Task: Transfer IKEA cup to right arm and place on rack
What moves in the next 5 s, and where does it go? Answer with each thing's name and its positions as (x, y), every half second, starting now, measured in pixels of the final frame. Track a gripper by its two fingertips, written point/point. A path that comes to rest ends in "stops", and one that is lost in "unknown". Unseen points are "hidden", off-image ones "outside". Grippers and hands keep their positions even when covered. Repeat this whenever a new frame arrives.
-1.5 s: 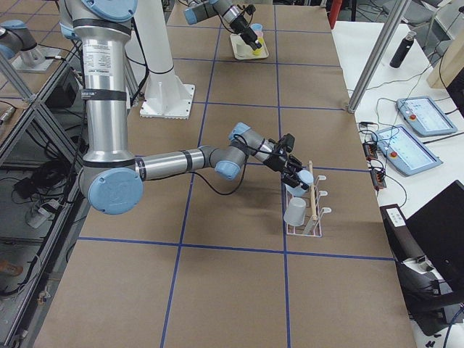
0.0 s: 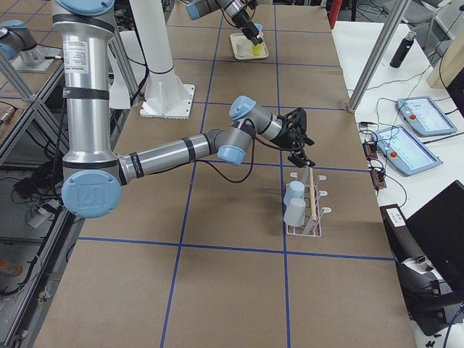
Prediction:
white cup: (240, 44) (240, 44) (240, 44) (240, 44) (240, 44) (240, 44) (239, 43) (238, 41) (249, 32) (265, 19) (269, 25)
robot's left gripper: (257, 43)/(262, 42) (261, 27)/(265, 32) (248, 22)/(250, 30) (244, 28)/(247, 35) (239, 34)/(241, 41) (238, 37)/(239, 42) (237, 41)/(238, 42) (236, 30)/(236, 30) (248, 15)/(249, 15) (265, 15)/(266, 15) (269, 25)/(269, 25)
robot's right gripper: (312, 143)/(313, 163) (304, 108)/(303, 130) (296, 80)/(292, 102) (291, 76)/(287, 98) (290, 76)/(286, 98) (290, 76)/(286, 98) (290, 77)/(286, 98) (290, 76)/(286, 98) (288, 76)/(285, 97) (287, 64)/(282, 85) (284, 52)/(278, 73)

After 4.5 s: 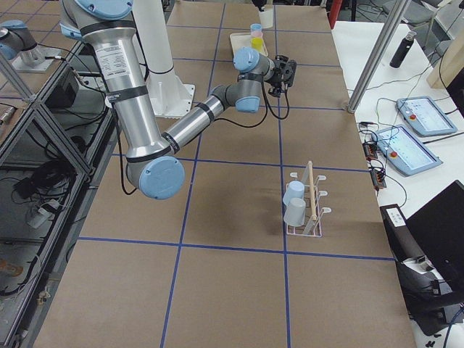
white cup: (267, 18) (269, 26) (271, 33) (272, 41) (270, 46) (268, 50) (268, 52) (268, 52) (269, 53) (273, 54) (294, 73)
robot's left gripper: (266, 16)/(266, 15) (269, 26)/(269, 26) (273, 32)/(274, 31) (265, 45)/(265, 45) (260, 51)/(260, 50) (259, 55)/(259, 54) (258, 55)/(258, 54) (258, 54)/(258, 54) (257, 54)/(258, 53) (251, 53)/(260, 39) (251, 53)/(259, 37)
robot's right gripper: (287, 62)/(282, 84) (284, 51)/(278, 72) (279, 44)/(273, 64) (276, 41)/(269, 61) (276, 41)/(269, 60) (272, 41)/(265, 60) (272, 42)/(265, 60) (273, 42)/(266, 60) (274, 44)/(268, 60) (283, 47)/(278, 61) (307, 57)/(303, 73)

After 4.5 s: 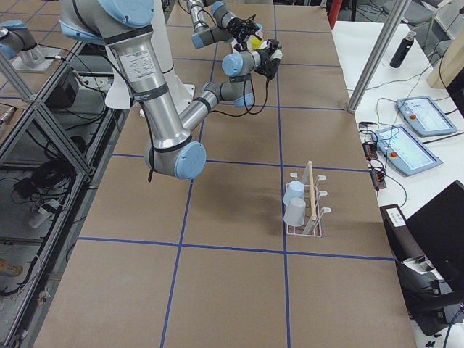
white cup: (273, 54) (296, 75) (319, 95) (314, 118) (307, 140) (302, 157) (299, 162) (297, 165) (295, 166) (294, 167) (292, 170)
robot's left gripper: (251, 53)/(260, 38) (251, 54)/(259, 37) (252, 53)/(258, 40) (253, 42)/(258, 38) stops
robot's right gripper: (285, 47)/(279, 61) (308, 59)/(304, 75) (327, 87)/(324, 104) (328, 122)/(325, 136) (316, 144)/(314, 155) (310, 152)/(308, 162) (308, 157)/(306, 166) (307, 161)/(305, 171) (304, 161)/(303, 171) stops

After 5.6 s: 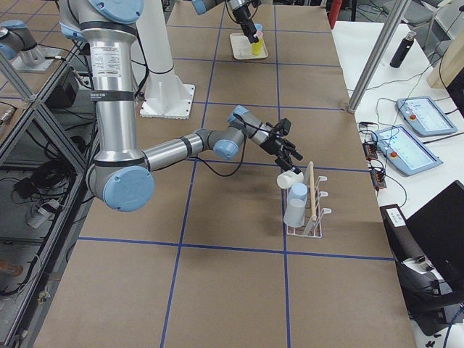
robot's left gripper: (252, 42)/(257, 42) (252, 43)/(256, 42) (253, 40)/(257, 39) (264, 26)/(267, 28) (266, 9)/(266, 15) (258, 5)/(255, 12) (254, 9)/(252, 16) (256, 12)/(254, 18) (257, 17)/(256, 24) (255, 22)/(254, 28) (253, 27)/(253, 28)
robot's right gripper: (301, 160)/(300, 173) (301, 158)/(300, 171) (307, 145)/(306, 160) (313, 145)/(315, 161) (305, 138)/(308, 158) (296, 133)/(299, 153) (296, 134)/(299, 155) stops

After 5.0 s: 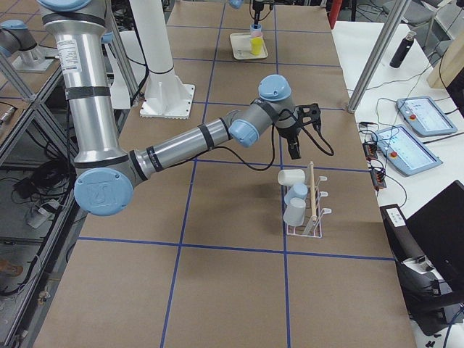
light blue cup: (256, 31) (265, 15) (280, 1) (292, 4) (294, 15) (287, 35) (284, 42) (281, 46) (276, 51) (274, 53) (273, 54)
robot's left gripper: (254, 27)/(253, 28) (261, 14)/(261, 14) outside outside (290, 22)/(290, 22) (281, 40)/(281, 40) (280, 46)/(281, 46) (275, 51)/(275, 51) (268, 54)/(269, 54) (264, 57)/(264, 56) (264, 57)/(264, 57)
robot's right gripper: (295, 137)/(298, 157) (295, 135)/(298, 156) (292, 132)/(295, 153) (295, 113)/(294, 134) (295, 88)/(292, 110) (289, 67)/(283, 89) (275, 49)/(269, 69) (275, 42)/(268, 60) (277, 44)/(269, 62) (278, 48)/(271, 66) (279, 49)/(272, 66)

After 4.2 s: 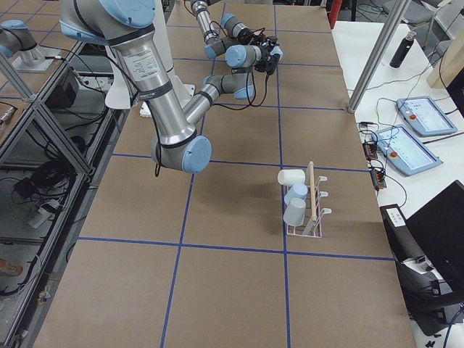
light blue cup: (274, 53) (273, 54) (273, 55) (273, 55) (273, 55) (277, 56) (290, 58) (309, 80) (331, 116) (348, 152) (343, 189)
robot's left gripper: (265, 56)/(266, 56) (264, 57)/(264, 56) (263, 59)/(264, 58) (263, 59)/(263, 58) (262, 60)/(262, 59) (258, 63)/(265, 54) (256, 64)/(267, 48) (257, 64)/(267, 48) (259, 67)/(266, 53) (260, 59)/(267, 49) (262, 55)/(269, 46)
robot's right gripper: (278, 45)/(270, 63) (279, 49)/(272, 67) (279, 48)/(271, 66) (279, 47)/(272, 65) (279, 47)/(271, 65) (279, 51)/(274, 64) (291, 52)/(286, 65) (329, 67)/(325, 83) (352, 98)/(350, 115) (356, 149)/(357, 164) (354, 187)/(354, 201)

